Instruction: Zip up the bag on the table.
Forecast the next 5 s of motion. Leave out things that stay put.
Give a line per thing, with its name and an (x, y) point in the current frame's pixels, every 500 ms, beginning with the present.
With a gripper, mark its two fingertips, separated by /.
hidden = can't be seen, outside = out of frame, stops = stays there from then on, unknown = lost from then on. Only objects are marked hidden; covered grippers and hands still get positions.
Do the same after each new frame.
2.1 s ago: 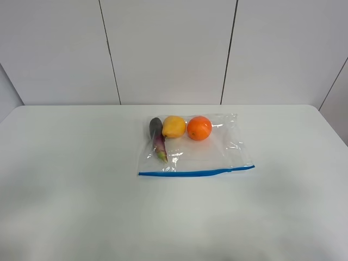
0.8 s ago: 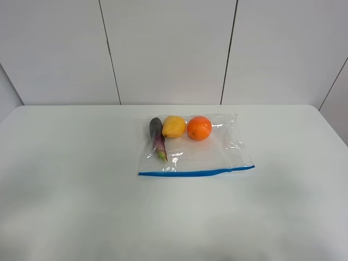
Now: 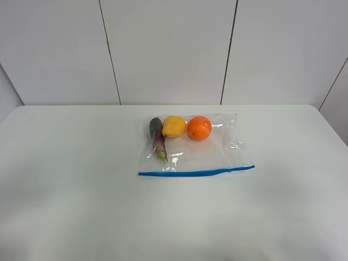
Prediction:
right gripper: outside outside outside outside outside outside (309, 132)/(330, 146) (286, 139)/(301, 147) (273, 152)/(296, 163) (263, 160)/(285, 172) (251, 161)/(270, 172)

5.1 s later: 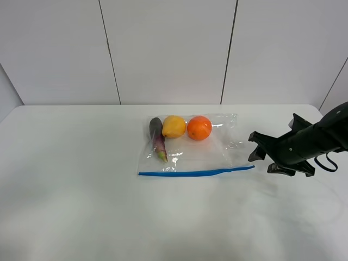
clear zip bag with blue zipper holding produce: (195, 145) (195, 145) (195, 145) (193, 145) (191, 145) (189, 144) (185, 138) (185, 132) stops
right gripper: (249, 160)/(268, 172) (241, 167)/(259, 178) (235, 166)/(250, 174) (237, 166)/(246, 171) (238, 164)/(243, 167) (236, 163)/(239, 165) (234, 143)/(237, 145) (234, 125)/(237, 127) (233, 115)/(236, 119) stops

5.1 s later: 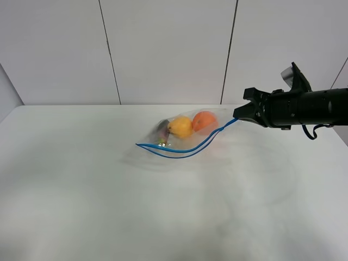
left gripper: outside outside (25, 79)/(23, 76) (71, 86)/(67, 83) (129, 112)/(120, 108) (170, 146)/(161, 138) (191, 149)/(189, 139) (211, 151)/(214, 139) (224, 150)/(224, 138) (232, 151)/(231, 136) (235, 146)/(233, 131)

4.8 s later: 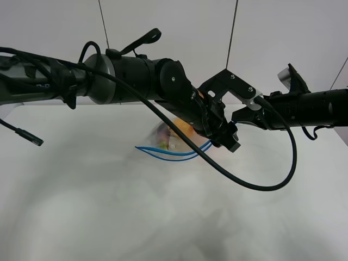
clear zip bag with blue zipper holding produce: (188, 135) (188, 135) (189, 135) (189, 135) (189, 135) (189, 135) (192, 132) (195, 129) (197, 126) stops
left gripper: (235, 146)/(233, 130) (235, 145)/(232, 131) (235, 144)/(232, 131) (234, 142)/(230, 131) (231, 141)/(225, 131) (228, 138)/(222, 130) (217, 137)/(212, 129) (206, 136)/(201, 128) (196, 135)/(192, 126) (185, 130)/(181, 123) (172, 125)/(169, 119)
right gripper: (232, 119)/(234, 122) (232, 118)/(234, 121) (232, 118)/(234, 121) (232, 117)/(234, 121) (231, 117)/(234, 120) (229, 117)/(232, 120) (228, 114)/(231, 118) (227, 111)/(229, 115) (226, 109)/(228, 113) stops

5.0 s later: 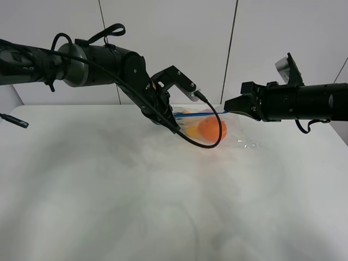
clear zip bag with blue zipper holding produce: (197, 126) (192, 121) (190, 118) (188, 117) (187, 118) (188, 119) (189, 120) stops
left gripper: (174, 125)/(170, 119) (155, 123)/(151, 116) (147, 121)/(144, 114) (140, 119)/(136, 112) (132, 118)/(128, 110) (130, 119)/(120, 112) (123, 111)/(108, 111) (88, 92)/(71, 99) (46, 66)/(31, 77) (17, 68)/(5, 78) outside

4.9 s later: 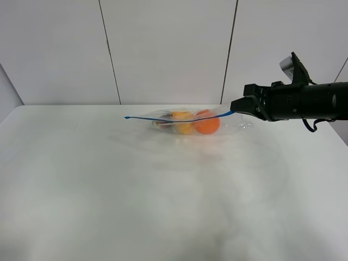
clear zip bag with blue zipper holding produce: (191, 121) (191, 121) (191, 122) (191, 122) (192, 123) (192, 123) (193, 124) (198, 124) (198, 126) (200, 138) (202, 150)
right gripper: (230, 109)/(233, 112) (231, 109)/(233, 112) (231, 109)/(234, 113) (231, 109)/(234, 113) (232, 110)/(234, 113) (232, 110)/(234, 113) (231, 109)/(238, 114) (225, 104)/(254, 115) (229, 108)/(255, 116) (247, 109)/(266, 117) (266, 110)/(276, 118)

